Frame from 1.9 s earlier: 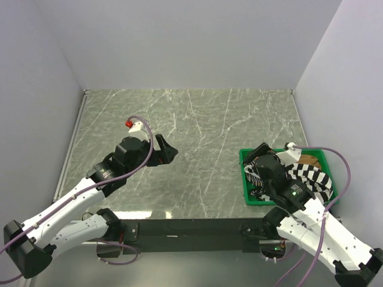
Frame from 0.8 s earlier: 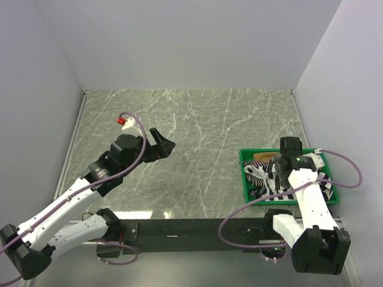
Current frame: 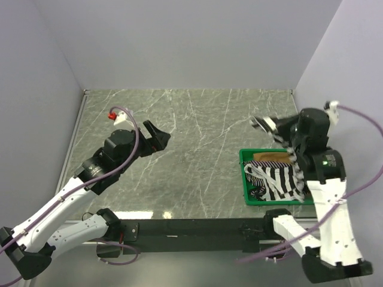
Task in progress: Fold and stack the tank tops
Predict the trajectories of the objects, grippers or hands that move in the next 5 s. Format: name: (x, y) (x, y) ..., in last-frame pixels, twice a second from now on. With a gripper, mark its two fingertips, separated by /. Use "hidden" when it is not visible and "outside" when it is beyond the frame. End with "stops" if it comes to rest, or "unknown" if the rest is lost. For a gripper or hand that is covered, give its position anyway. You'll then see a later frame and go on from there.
wide-striped black and white tank top: (282, 164) (211, 91) (194, 145) (191, 157) (191, 157) (191, 157) (191, 157) (194, 157) (189, 162) (192, 131) (197, 85)
robot's left gripper: (151, 141)/(169, 134) (130, 120)/(148, 110) (130, 141)/(146, 130) (157, 165)/(166, 161) (181, 184)/(188, 184) (184, 189)/(194, 191) (185, 189)/(189, 190) (187, 177)/(187, 177) (148, 161)/(148, 161) (139, 131)/(139, 131) (132, 52)/(132, 52)
robot's right gripper: (280, 120)/(280, 120) (208, 47)/(208, 47) (195, 162)/(204, 162) (202, 174)/(211, 175) (204, 183)/(211, 185) (204, 181)/(211, 183) (202, 181)/(205, 182) (212, 182)/(212, 182) (221, 184)/(221, 184) (232, 129)/(232, 129) (228, 45)/(228, 45)

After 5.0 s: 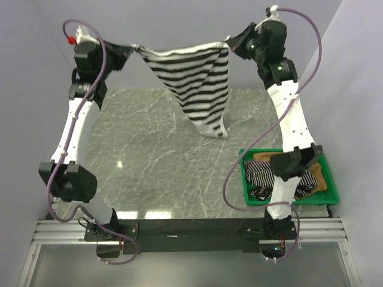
wide-striped black and white tank top: (197, 81) (182, 78) (181, 93) (181, 103) (174, 83) (181, 98) (183, 125) (184, 137) stops
robot's left gripper: (132, 48)/(132, 48) (123, 49)/(123, 49) (106, 53)/(106, 53) (126, 42)/(126, 42) (126, 26)/(126, 26) (147, 146)/(147, 146) (140, 165)/(143, 160) (128, 135)/(131, 131) (109, 111)/(112, 106) (114, 115)/(116, 112) (116, 118)/(118, 115)
robot's right gripper: (228, 41)/(228, 41) (229, 52)/(229, 52) (236, 62)/(236, 62) (219, 35)/(219, 35) (217, 35)/(217, 35) (218, 157)/(219, 158) (217, 156)/(225, 160) (166, 159)/(171, 160) (132, 172)/(137, 171) (133, 174)/(138, 172) (136, 177)/(137, 177)

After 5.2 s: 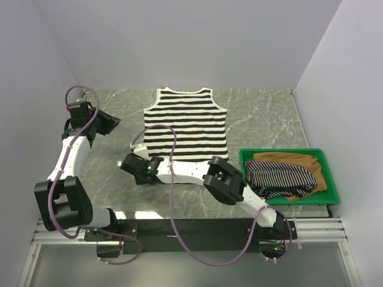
wide-striped black and white tank top: (184, 138) (188, 139) (187, 142) (183, 143) (171, 146) (170, 147) (173, 148) (175, 148) stops
robot's left gripper: (118, 123)/(120, 120) (137, 137)/(139, 133) (139, 133)/(143, 128) (141, 129)/(142, 129) (127, 132)/(127, 132) (123, 127)/(123, 127) (142, 120)/(142, 120) (151, 121)/(151, 121) (155, 120)/(155, 120) (158, 121)/(158, 121) (158, 120)/(166, 115)
robot's right gripper: (142, 179)/(142, 179) (164, 193)/(164, 193) (161, 191)/(161, 191) (162, 191)/(162, 191) (147, 192)/(147, 192) (146, 192)/(146, 192) (165, 190)/(165, 190) (174, 191)/(174, 191) (177, 191)/(177, 191) (179, 193)/(179, 193) (180, 190)/(186, 190)

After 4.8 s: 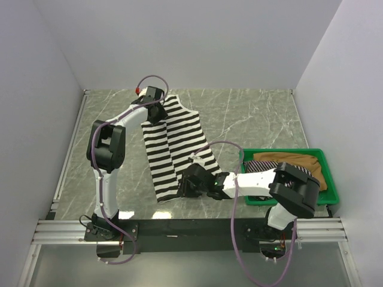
wide-striped black and white tank top: (177, 148) (177, 148) (172, 146) (159, 142) (159, 142) (159, 142) (160, 143) (167, 156) (169, 161) stops
robot's left gripper: (159, 122)/(165, 118) (149, 118)/(151, 117) (141, 120)/(142, 120) (128, 109)/(136, 102) (150, 94)/(155, 89) (185, 150)/(185, 150) (197, 174)/(199, 174) (203, 199)/(203, 199) (191, 207)/(194, 207) (189, 207)/(196, 208) (194, 204)/(203, 205)
robot's right gripper: (178, 193)/(182, 193) (169, 180)/(173, 180) (154, 192)/(156, 191) (124, 184)/(129, 182) (179, 127)/(184, 128) (207, 113)/(212, 115) (207, 116)/(212, 118) (207, 120)/(212, 122) (202, 135)/(209, 137) (204, 134)/(209, 136) (206, 134)/(206, 134)

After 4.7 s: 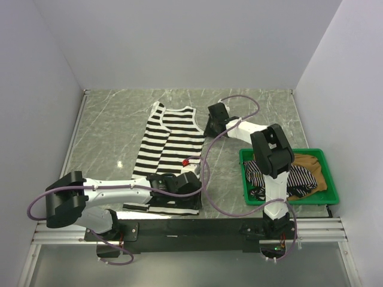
wide-striped black and white tank top: (169, 161) (169, 161) (169, 161) (170, 162) (177, 162) (179, 162) (173, 162) stops
robot's left gripper: (191, 205)/(201, 207) (194, 205)/(201, 206) (196, 208)/(203, 211) (200, 210)/(200, 210) (207, 202)/(207, 202) (188, 202)/(188, 202) (173, 206)/(173, 206) (167, 208)/(167, 208) (159, 209)/(168, 208) (157, 163)/(163, 159) (167, 127)/(172, 125)
robot's right gripper: (205, 134)/(207, 135) (206, 134)/(206, 134) (206, 134)/(206, 134) (207, 134)/(207, 134) (219, 133)/(219, 133) (200, 125)/(200, 125) (188, 127)/(188, 127) (181, 127)/(181, 127) (175, 124)/(180, 125) (185, 119)/(190, 120) (192, 131)/(196, 132)

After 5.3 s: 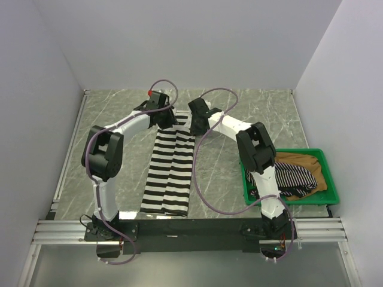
wide-striped black and white tank top: (171, 162) (171, 162) (171, 161) (172, 155) (175, 139) (175, 137) (175, 135) (175, 134) (175, 134) (176, 137) (177, 145)
robot's left gripper: (173, 126)/(178, 123) (176, 130)/(178, 130) (174, 128)/(174, 128) (177, 123)/(177, 123) (177, 110)/(177, 109) (168, 108)/(174, 104) (143, 170)/(149, 165) (140, 179)/(147, 173) (144, 176)/(149, 172) (153, 179)/(155, 177) (160, 192)/(160, 192)
robot's right gripper: (193, 133)/(197, 134) (192, 133)/(198, 134) (194, 131)/(200, 133) (193, 125)/(201, 127) (202, 108)/(212, 111) (199, 140)/(209, 142) (191, 178)/(201, 180) (186, 177)/(193, 180) (188, 179)/(190, 179) (193, 179)/(193, 179) (197, 190)/(197, 190)

